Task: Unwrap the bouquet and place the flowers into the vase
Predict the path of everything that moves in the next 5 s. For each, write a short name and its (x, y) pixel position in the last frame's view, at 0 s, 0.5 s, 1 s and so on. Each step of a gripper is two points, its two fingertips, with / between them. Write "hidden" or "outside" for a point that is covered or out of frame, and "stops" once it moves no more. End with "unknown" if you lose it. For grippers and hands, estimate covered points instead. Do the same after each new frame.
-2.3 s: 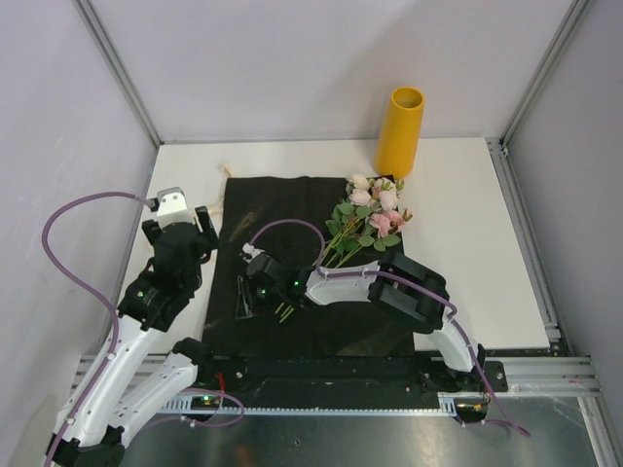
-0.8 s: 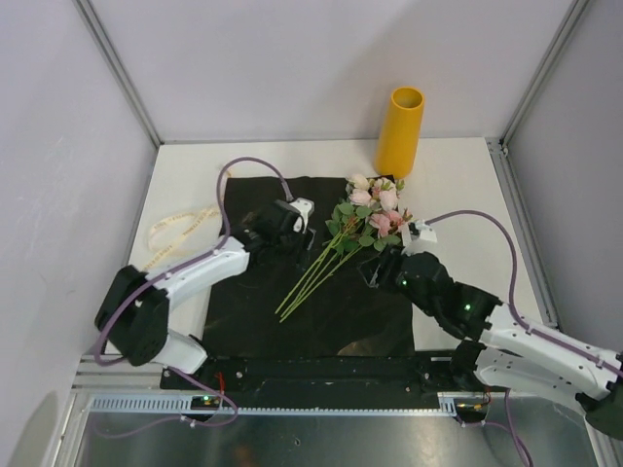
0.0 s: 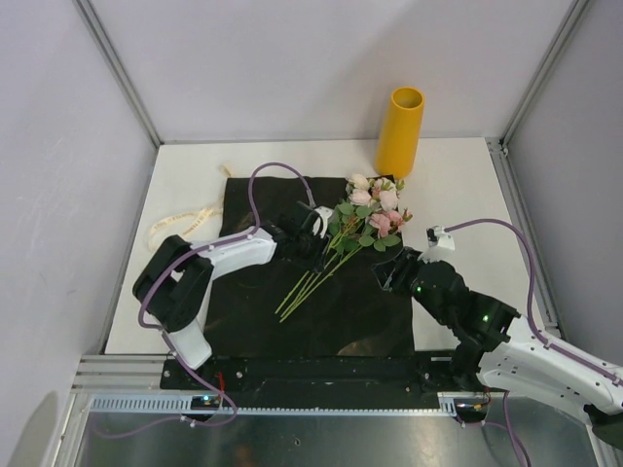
pale pink rose stem: (348, 231) (347, 225) (338, 189) (339, 188) (339, 188) (357, 166) (406, 105) (456, 44) (454, 40) (440, 61) (435, 77)
robot's left gripper: (311, 264)/(323, 269) (317, 267)/(317, 267) (314, 239)/(314, 239) (306, 241)/(306, 241) (308, 253)/(308, 253) (282, 241)/(306, 262) (242, 237)/(275, 251) (232, 234)/(267, 246) (227, 233)/(263, 244) stops
robot's right gripper: (374, 267)/(385, 269) (371, 268)/(382, 270) (366, 261)/(378, 264) (337, 222)/(355, 225) (322, 200)/(333, 202) (344, 182)/(344, 182) (425, 85)/(425, 85) (445, 30)/(445, 30) (438, 43)/(438, 43) (415, 90)/(424, 90) (408, 105)/(437, 109)

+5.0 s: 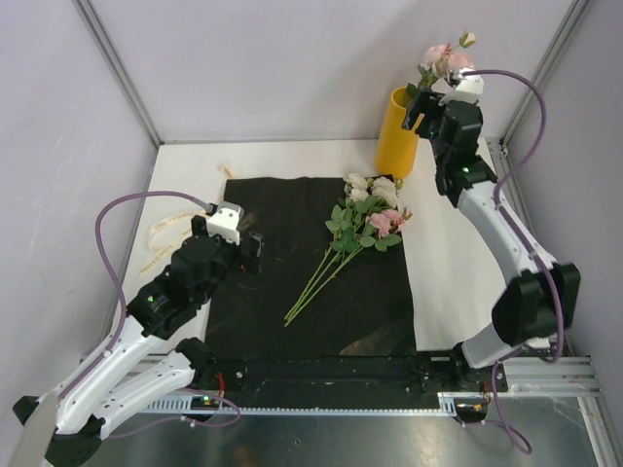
robot's right gripper: (410, 106)/(438, 111) (377, 185)/(398, 194) (352, 250)/(364, 258) (346, 244)/(355, 250) (350, 244)/(357, 250) (353, 245)/(358, 250) (353, 245)/(357, 249) (356, 244)/(356, 244) (355, 244)/(355, 244) (360, 245)/(365, 249) (362, 242)/(367, 248)

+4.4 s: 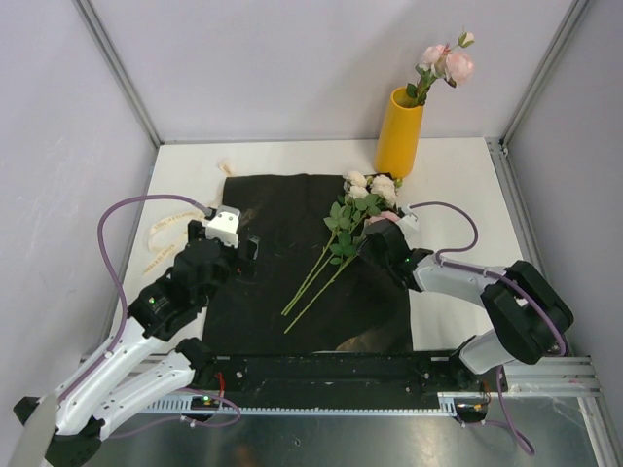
deep pink rose stem: (355, 251) (356, 252) (355, 252) (355, 253) (353, 252) (352, 247) (351, 240) (381, 197) (429, 112) (443, 37) (433, 19)
robot's left gripper: (218, 237)/(254, 247) (219, 237)/(255, 248) (250, 251)/(281, 263) (275, 271)/(299, 280) (292, 280)/(311, 286) (314, 263)/(329, 268) (334, 258)/(346, 263) (317, 243)/(337, 257) (248, 232)/(280, 250) (231, 240)/(265, 254) (227, 239)/(262, 252)
robot's right gripper: (359, 245)/(364, 249) (362, 243)/(368, 247) (358, 244)/(364, 249) (357, 246)/(361, 249) (359, 248)/(359, 248) (355, 235)/(355, 235) (356, 231)/(356, 231) (387, 196)/(387, 196) (426, 120)/(426, 120) (454, 34)/(454, 34) outside

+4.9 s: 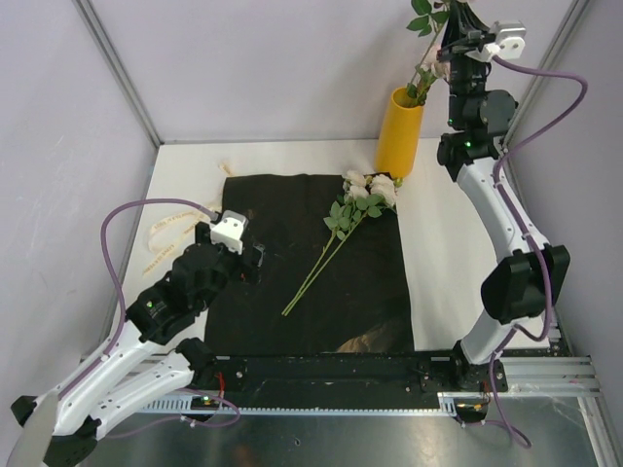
deep pink rose stem: (434, 16) (423, 45) (421, 67) (422, 85) stops
cream rose stem with large blooms: (352, 223) (352, 223) (352, 223) (352, 223) (352, 223) (352, 223) (352, 223) (352, 223) (356, 223) (376, 201) (427, 115)
robot's right gripper: outside (429, 37)/(429, 37) (414, 91)/(434, 95) (415, 127)/(434, 137) (366, 223)/(379, 229) (341, 230)/(350, 235) (338, 237)/(345, 243) (337, 241)/(343, 246) (343, 241)/(343, 242) (357, 224)/(358, 225) (388, 174)/(388, 174)

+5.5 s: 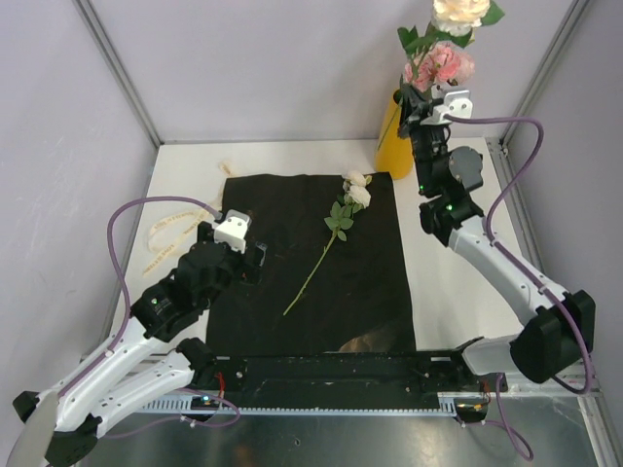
deep pink rose stem: (422, 85) (422, 85) (425, 84) (431, 84) stops
cream rose stem with large blooms: (436, 37) (428, 15) (422, 23) (417, 46) (414, 70) (410, 81) stops
robot's right gripper: (407, 83)/(408, 83) (427, 26)/(427, 26) (417, 42)/(417, 42) (404, 86)/(405, 86) (385, 122)/(411, 123) (373, 188)/(392, 195) (351, 225)/(364, 236) (337, 234)/(348, 243) (329, 231)/(338, 238) (328, 231)/(335, 237) (326, 229)/(332, 234)

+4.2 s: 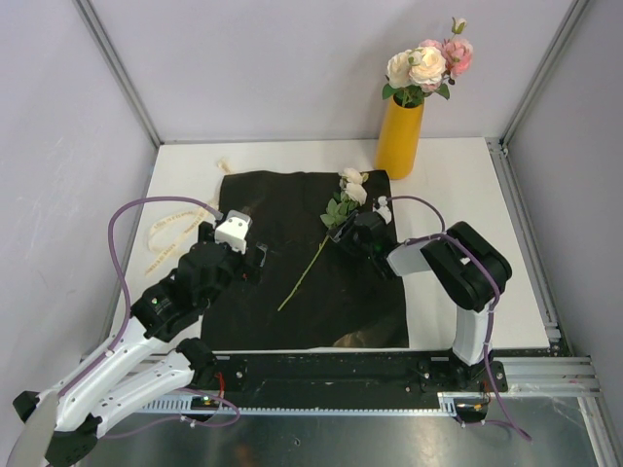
cream rose stem with small blooms: (333, 220) (332, 219) (331, 219) (330, 218) (344, 192) (382, 127) (395, 87) (399, 55) (385, 40) (371, 37) (380, 37)
robot's right gripper: (329, 232)/(337, 238) (327, 230)/(334, 235) (325, 228)/(331, 232) (326, 227)/(332, 231) (331, 220)/(331, 220) (359, 157)/(359, 157) (420, 109)/(420, 109) (414, 70)/(414, 70) (390, 53)/(390, 53) (383, 49)/(383, 49) (394, 49)/(394, 49)

